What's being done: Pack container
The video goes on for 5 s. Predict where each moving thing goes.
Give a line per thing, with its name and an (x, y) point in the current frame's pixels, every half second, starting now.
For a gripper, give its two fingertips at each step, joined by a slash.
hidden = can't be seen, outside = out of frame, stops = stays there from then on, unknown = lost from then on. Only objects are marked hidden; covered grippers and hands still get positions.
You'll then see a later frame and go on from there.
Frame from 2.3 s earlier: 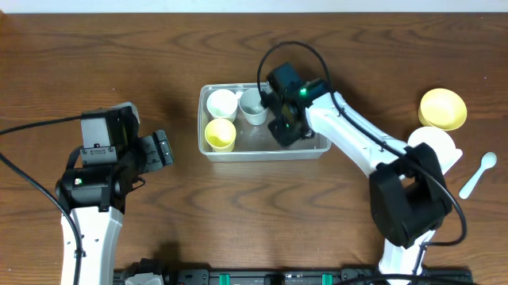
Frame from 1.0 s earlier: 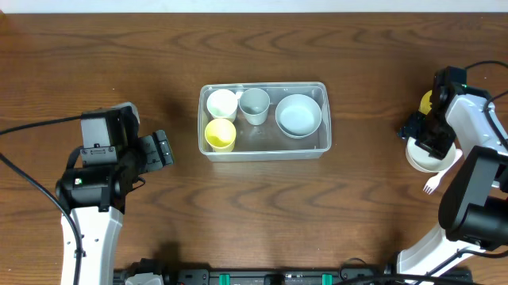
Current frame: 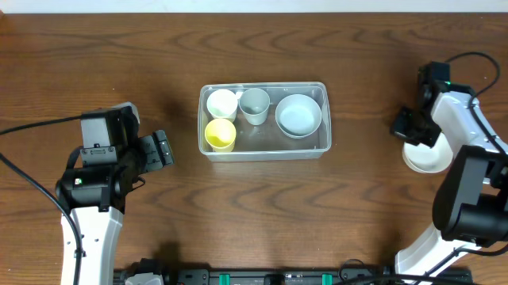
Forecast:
white bowl: (427, 154) (381, 140) (336, 126) (299, 116) stops
yellow bowl: hidden hidden hidden (442, 110) (442, 110) (442, 110) (441, 113) (440, 115) (431, 107) (402, 90) (331, 98)
robot's right gripper: (403, 138)/(403, 138) (338, 93)/(338, 93) (289, 115)/(289, 115) (279, 119)/(294, 107) (324, 73)/(359, 67) (413, 81)/(448, 90) (403, 104)/(429, 109) (417, 109)/(419, 109) (418, 109)/(418, 109) (372, 75)/(372, 75) (295, 100)/(295, 100)

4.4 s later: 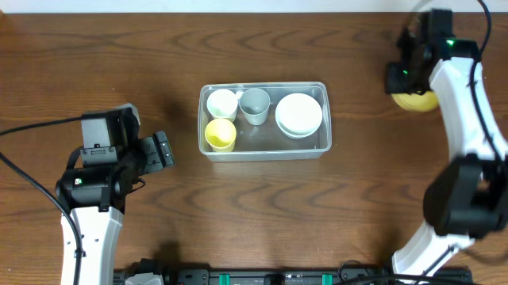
yellow bowl: (416, 88) (345, 96) (302, 104) (300, 112) stops
white plastic fork: hidden hidden (452, 177) (452, 177) (452, 177) (452, 177) (452, 177) (452, 177) (452, 177) (447, 172) (445, 170)
robot's right gripper: (390, 82)/(390, 82) (299, 95)/(299, 95) (286, 114)/(287, 113) (280, 114)/(290, 107) (344, 76)/(368, 78) (452, 124)/(484, 146) (435, 151)/(465, 174) (423, 161)/(452, 184) (424, 159)/(453, 181) (432, 165)/(445, 174) (436, 167)/(441, 172)

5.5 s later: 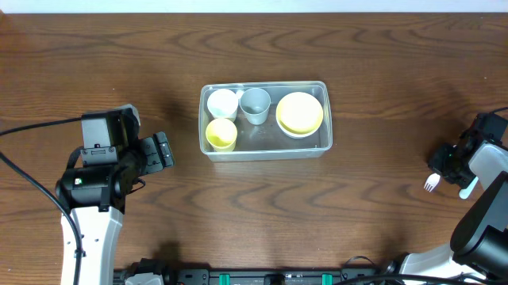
white plastic fork: (444, 168) (435, 166) (361, 74) (299, 112) (274, 139) (274, 147) stops
robot's right gripper: (437, 168)/(440, 171) (428, 166)/(430, 168) (358, 89)/(361, 87) (281, 125)/(281, 122) (278, 135)/(279, 131) (272, 146)/(282, 113) (384, 80)/(428, 89) (496, 130)/outside (483, 147)/outside (469, 145)/(499, 171) (468, 145)/(499, 169)

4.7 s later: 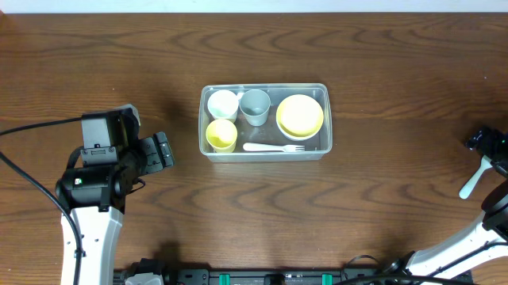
light blue plastic spoon: (478, 175) (478, 175) (478, 175) (478, 175) (478, 175) (478, 175) (476, 171) (474, 167) (405, 121) (335, 98) (289, 124)
robot's right gripper: (468, 145)/(499, 169) (470, 147)/(501, 171) (471, 147)/(502, 172) (471, 148)/(502, 172) (477, 155)/(496, 170) (480, 158)/(493, 167) (482, 159)/(492, 166) (479, 153)/(487, 160) (443, 77)/(455, 78) (299, 94)/(309, 86) (255, 121)/(260, 112)

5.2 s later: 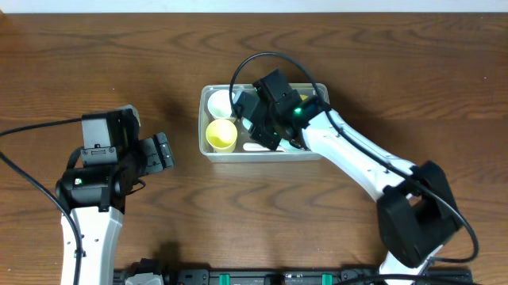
light blue plastic spoon: (270, 135) (269, 149) (269, 155) stops
robot's left gripper: (132, 155)/(168, 145) (132, 155)/(168, 145) (132, 155)/(168, 145) (135, 140)/(171, 130) (138, 141)/(176, 132) (134, 147)/(178, 149) (133, 166)/(175, 163) stops
robot's right gripper: (253, 131)/(258, 122) (257, 145)/(264, 128) (266, 122)/(283, 101) (379, 70)/(419, 80) (404, 75)/(447, 90) (375, 140)/(416, 154) (372, 155)/(412, 168) (372, 155)/(412, 168) (380, 151)/(420, 163) (387, 155)/(431, 161) (375, 159)/(419, 161)

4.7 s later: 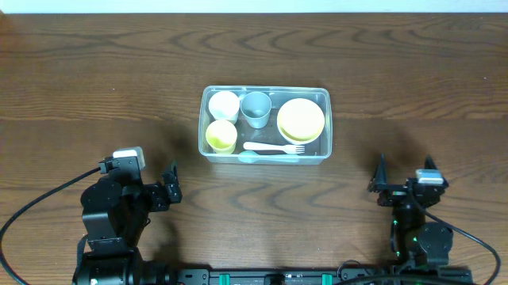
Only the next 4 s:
robot's left gripper: (133, 166)/(175, 163) (133, 166)/(175, 163) (133, 166)/(175, 163) (135, 179)/(176, 175) (133, 162)/(175, 161) (137, 160)/(179, 161) stops

